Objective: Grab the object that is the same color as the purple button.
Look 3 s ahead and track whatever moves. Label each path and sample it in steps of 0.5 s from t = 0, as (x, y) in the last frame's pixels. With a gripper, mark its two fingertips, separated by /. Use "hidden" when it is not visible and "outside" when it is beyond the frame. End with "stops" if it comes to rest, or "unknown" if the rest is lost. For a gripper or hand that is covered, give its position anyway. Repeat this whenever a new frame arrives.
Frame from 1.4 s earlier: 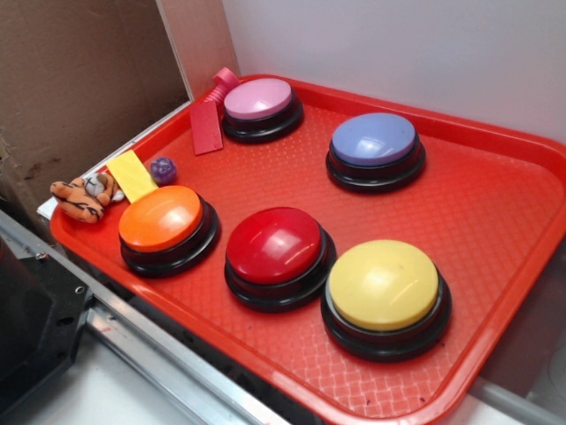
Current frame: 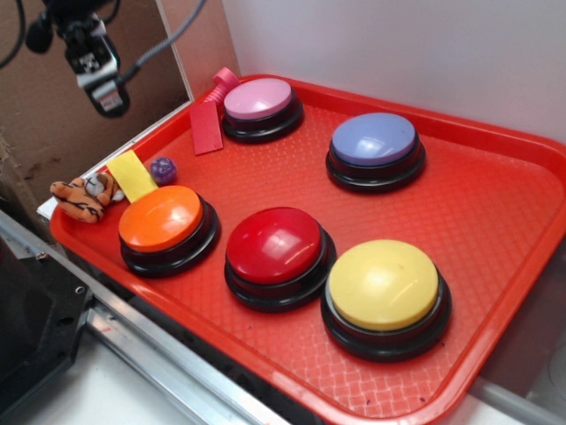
purple toy berry: (163, 171) (163, 171) (163, 171) hidden hidden hidden (160, 31)
robot's right gripper: (112, 67)/(125, 97) (149, 118)/(150, 148) (183, 147)/(181, 177) (194, 152)/(192, 175) (184, 161)/(183, 175) (167, 157)/(169, 169) (171, 68)/(181, 76)

